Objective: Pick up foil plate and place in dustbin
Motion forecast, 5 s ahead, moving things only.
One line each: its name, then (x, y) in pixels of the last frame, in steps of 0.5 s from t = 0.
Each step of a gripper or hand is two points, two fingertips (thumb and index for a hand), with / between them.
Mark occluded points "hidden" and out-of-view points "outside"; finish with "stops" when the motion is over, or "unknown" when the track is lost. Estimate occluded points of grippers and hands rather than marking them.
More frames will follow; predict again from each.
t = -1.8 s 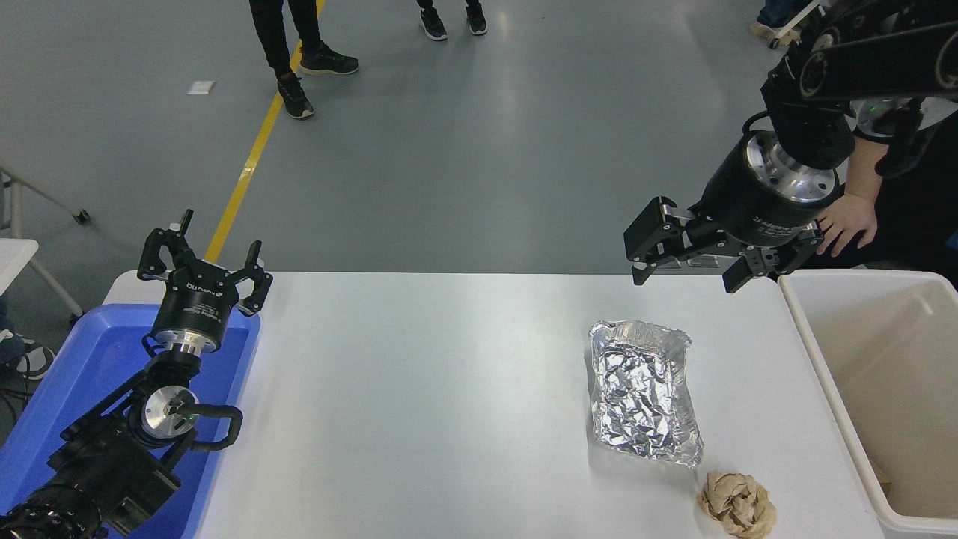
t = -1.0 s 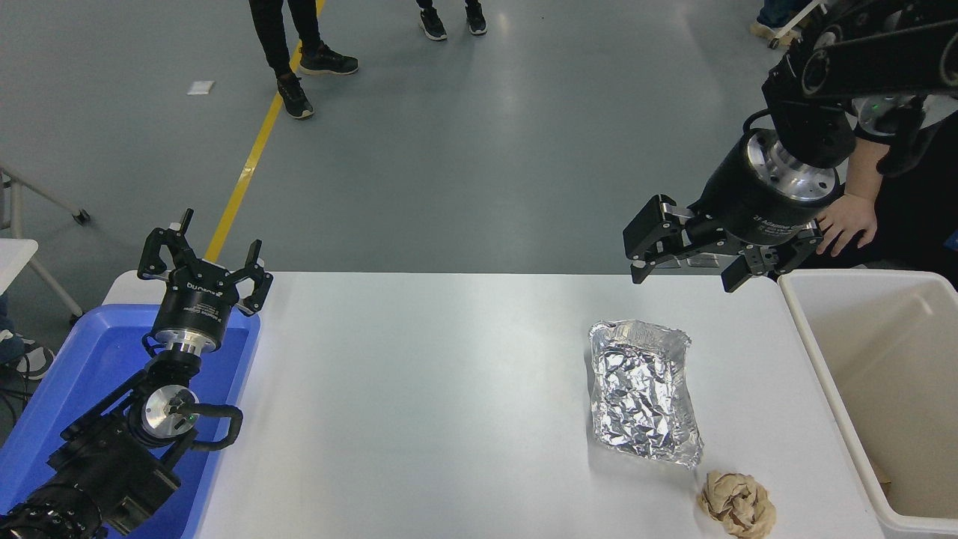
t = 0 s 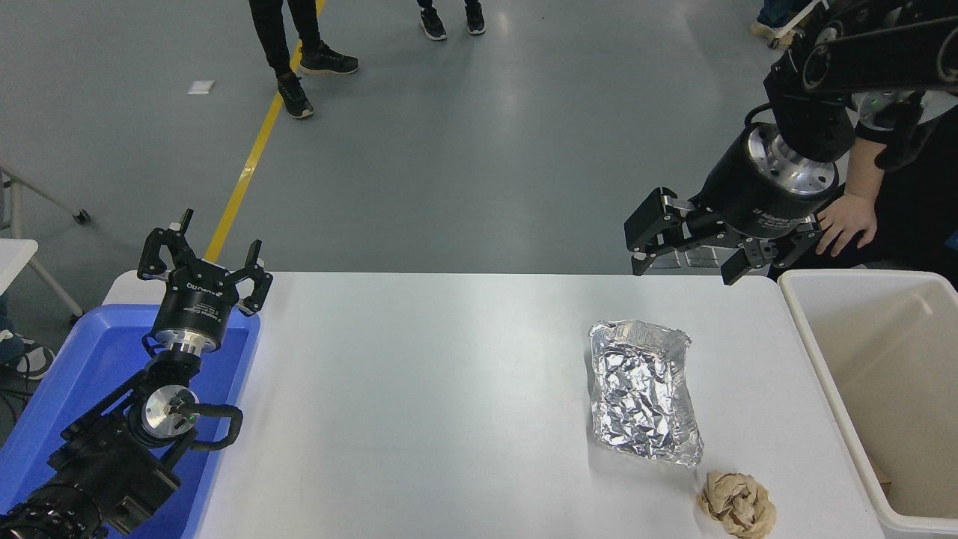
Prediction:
crinkled aluminium foil tray: (644, 391) (644, 391) (644, 391) (644, 391) (644, 391) (644, 391) (651, 392) (656, 383) (661, 344) (665, 280) (670, 216)
robot's right gripper: (643, 266)/(726, 275) (644, 258)/(726, 270) (648, 274)/(726, 288) (672, 323)/(739, 328) (674, 360)/(736, 364) (673, 382)/(728, 386) (696, 401)/(696, 401) (695, 400)/(695, 400) (705, 353)/(705, 353) (708, 290)/(708, 290) (717, 226)/(717, 226)

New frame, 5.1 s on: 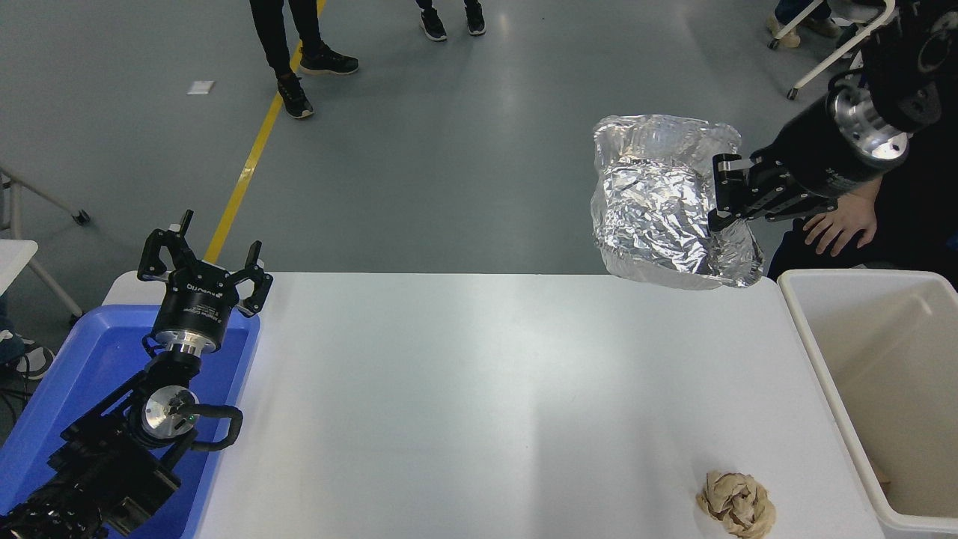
crinkled aluminium foil tray: (672, 201) (685, 195) (794, 199) (889, 235) (929, 303) (922, 356) (883, 407) hidden hidden hidden hidden
human hand: (861, 246)/(834, 255) (861, 246)/(834, 255) (861, 246)/(834, 255) (861, 246)/(834, 255) (861, 246)/(834, 255) (861, 246)/(834, 255) (856, 246)/(830, 254) (846, 260)/(817, 261) outside outside outside
robot's right gripper: (720, 219)/(720, 219) (728, 216)/(728, 216) (826, 223)/(826, 223) (957, 254)/(957, 254) outside outside (951, 391)/outside (917, 338)/outside (809, 209)/(856, 248) (699, 159)/(756, 187) (658, 224)/(727, 246)

